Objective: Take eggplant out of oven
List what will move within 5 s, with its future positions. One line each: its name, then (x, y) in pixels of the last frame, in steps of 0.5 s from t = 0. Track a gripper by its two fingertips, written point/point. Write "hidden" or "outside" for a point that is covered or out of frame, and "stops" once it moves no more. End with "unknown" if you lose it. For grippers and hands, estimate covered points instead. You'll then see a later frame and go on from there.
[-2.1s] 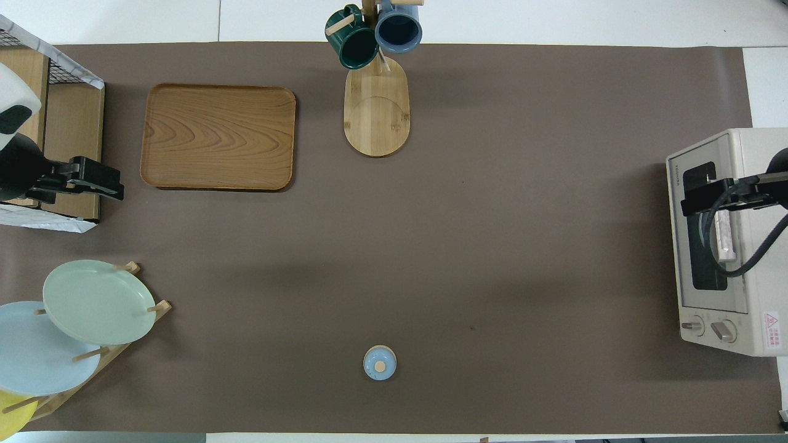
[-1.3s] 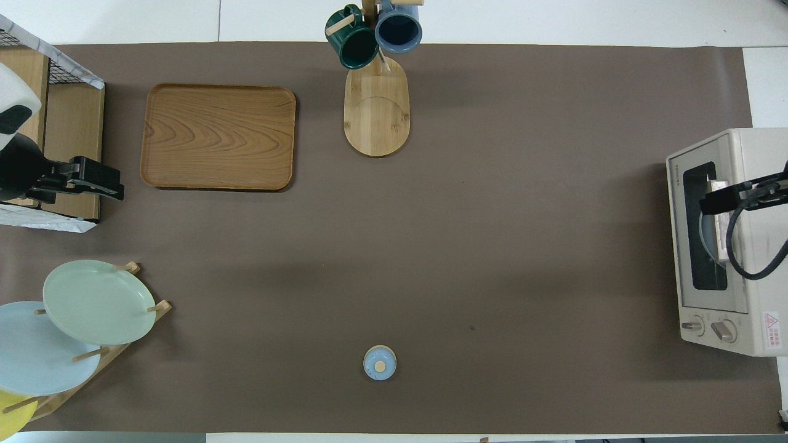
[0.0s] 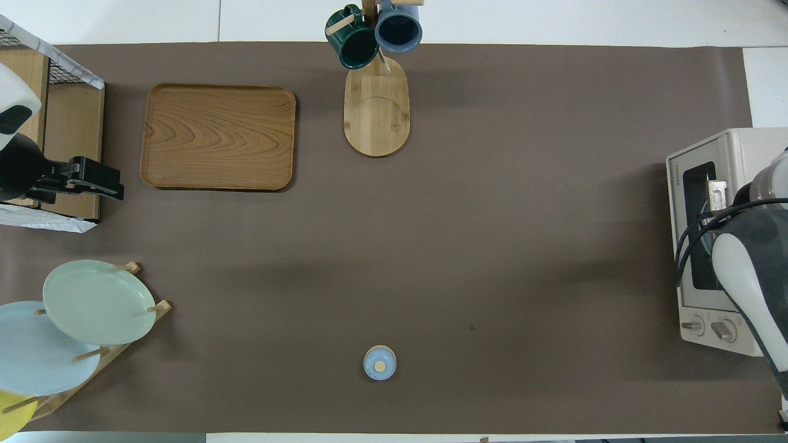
toaster oven door: (705, 226) (674, 227) (645, 230) (639, 231) stops
light blue plate: hidden hidden hidden (707, 229) (707, 229) hidden hidden (685, 219) hidden (420, 229) hidden
purple eggplant: hidden hidden hidden hidden (703, 223) hidden hidden hidden hidden (425, 226) hidden
robot's right gripper: (722, 225)/(721, 225) (655, 217)/(654, 217) (602, 218)/(602, 219) (587, 222)/(587, 222) (592, 215)/(582, 216) (659, 224)/(640, 224) (654, 230)/(640, 231) (606, 219)/(605, 220) (449, 221)/(448, 221) (379, 233)/(378, 233) (400, 217)/(377, 216)

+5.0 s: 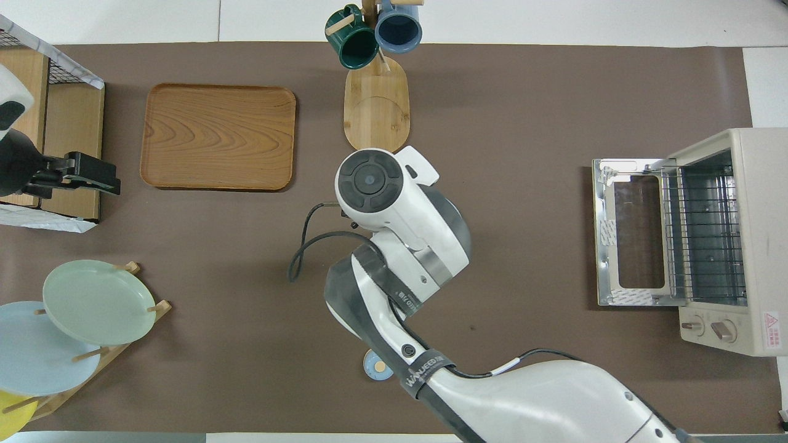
toaster oven door: (638, 231) (638, 231) (638, 231) (638, 231) (656, 230) (689, 227) (705, 226) stops
purple eggplant: hidden (404, 230) (404, 230) (404, 230) (404, 230) (404, 230) (404, 230) (380, 208) (306, 166) (230, 132) (219, 123)
robot's left gripper: (112, 186)/(47, 190) (128, 180)/(65, 184) (267, 184)/(211, 187) (381, 190)/(334, 194) (423, 212)/(379, 213) (429, 225)/(386, 224) (421, 225)/(394, 225) (413, 216)/(396, 217) (306, 142)/(288, 146) (236, 123)/(220, 127) (226, 115)/(210, 118)
robot's right gripper: (400, 217)/(377, 216) (514, 200)/(510, 200) (577, 219)/(575, 220) (590, 226)/(587, 227) (606, 221)/(603, 222) (702, 213)/(696, 214) (730, 209)/(707, 213) (739, 201)/(692, 208) (723, 199)/(663, 209) (739, 202)/(677, 210) (742, 207)/(680, 216)

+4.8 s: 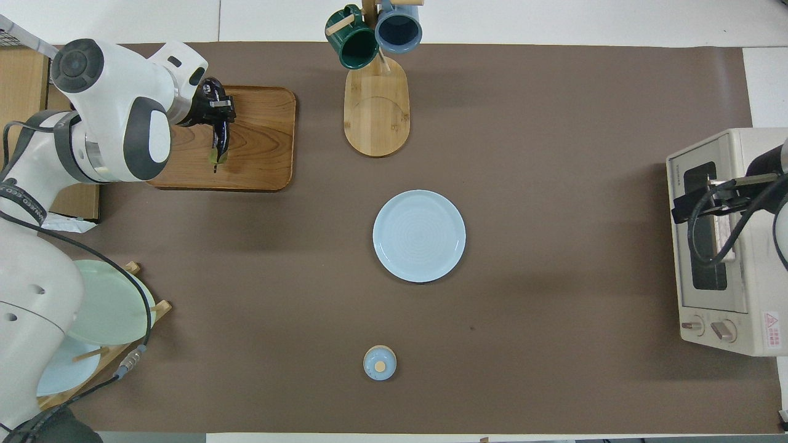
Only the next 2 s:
robot's left gripper: (228, 115)/(212, 118) (231, 112)/(201, 117) (210, 109)/(165, 116) (137, 151)/(76, 158) (122, 191)/(56, 197)

